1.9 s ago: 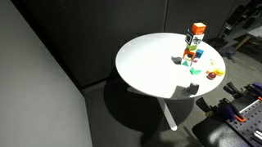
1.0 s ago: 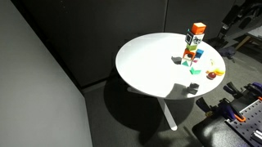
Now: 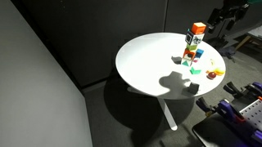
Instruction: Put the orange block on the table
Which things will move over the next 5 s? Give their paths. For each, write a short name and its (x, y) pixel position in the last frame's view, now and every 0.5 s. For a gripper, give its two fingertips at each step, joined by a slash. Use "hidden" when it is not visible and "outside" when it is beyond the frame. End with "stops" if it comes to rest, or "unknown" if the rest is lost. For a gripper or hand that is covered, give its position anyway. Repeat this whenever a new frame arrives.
orange block: (199, 29) (199, 29) (199, 29) (199, 29) (199, 29) (199, 29) (199, 29) (199, 29) (198, 29) (198, 27) (196, 24)
gripper: (228, 31)/(211, 34) (227, 27)/(210, 30) (224, 24)/(207, 26) (216, 24)/(200, 26) (214, 21)/(199, 24) (212, 20)/(198, 23) (208, 21)/(195, 24) (205, 24)/(193, 26) (202, 27)/(195, 28) (202, 24)/(195, 26) (201, 20)/(194, 22)

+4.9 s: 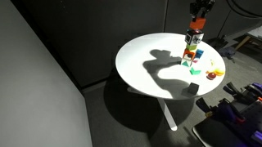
orange block: (198, 23) (192, 25) (186, 29) (181, 36) (178, 41) (178, 43) (178, 43) (176, 46) (174, 50) (171, 55) (170, 60)
gripper: (202, 20)/(195, 22) (196, 22)/(189, 23) (190, 26)/(183, 28) (185, 33)/(178, 35) (181, 38)/(175, 40) (181, 40)/(175, 42) (181, 40)/(175, 42) (180, 42)/(174, 44) (177, 47)/(171, 49) (174, 52)/(168, 55) (173, 57)/(167, 59)

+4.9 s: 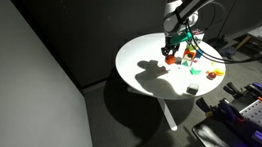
orange block: (170, 60) (167, 63) (167, 67) (166, 70) stops
gripper: (173, 57)/(167, 59) (170, 60)/(165, 62) (170, 64)/(164, 66) (169, 67)/(164, 70) (168, 67)/(164, 70) (169, 65)/(162, 70) (169, 62)/(162, 68) (168, 58)/(161, 63) (168, 50)/(159, 55) (171, 48)/(161, 53) (178, 49)/(168, 54)

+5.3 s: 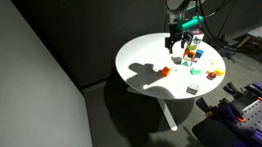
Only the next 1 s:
gripper: (183, 48)/(172, 53) (190, 44)/(178, 49) (194, 40)/(181, 45)

